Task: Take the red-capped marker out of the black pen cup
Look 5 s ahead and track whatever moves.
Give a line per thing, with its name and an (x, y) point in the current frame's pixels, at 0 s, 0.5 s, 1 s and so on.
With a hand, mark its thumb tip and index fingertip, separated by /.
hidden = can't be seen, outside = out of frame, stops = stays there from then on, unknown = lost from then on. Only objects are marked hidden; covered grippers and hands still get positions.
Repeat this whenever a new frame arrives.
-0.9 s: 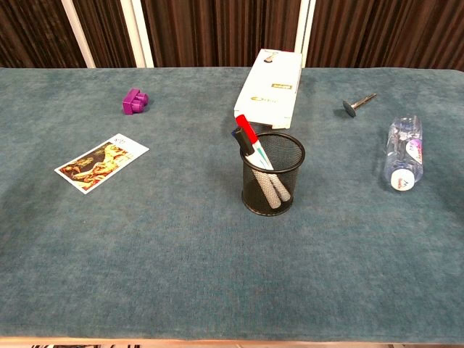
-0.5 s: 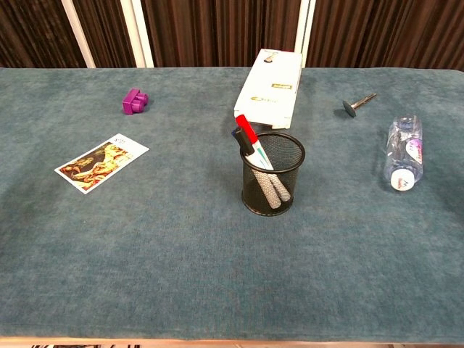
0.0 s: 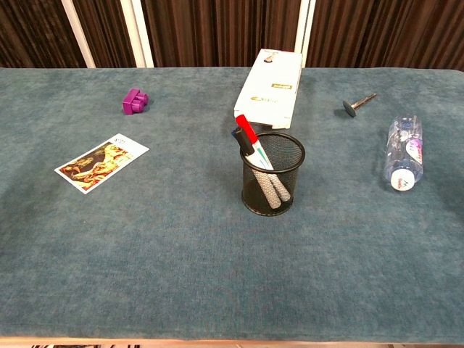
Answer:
robot hand: outside outside outside (392, 104)/(384, 87) (311, 134)/(305, 118) (280, 134)/(263, 118) (262, 134)/(250, 119) (251, 137)/(243, 122) (246, 136)/(240, 121) (241, 132)/(235, 120) (246, 130)/(241, 118)

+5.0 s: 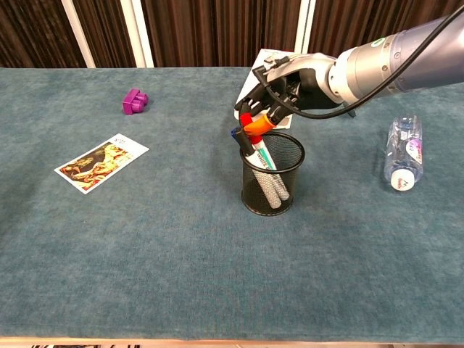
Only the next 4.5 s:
red-capped marker: (265, 156) (265, 144) (284, 99) (350, 40) (354, 125) (341, 170) (334, 166) (309, 177) (299, 182) (299, 182)
robot hand: (246, 130)/(241, 118) (254, 117)/(250, 108) (284, 66)/(281, 56) outside (359, 93)/(354, 84) (339, 142)/(336, 136) (334, 147)/(323, 130) (380, 90)/(372, 71) outside outside

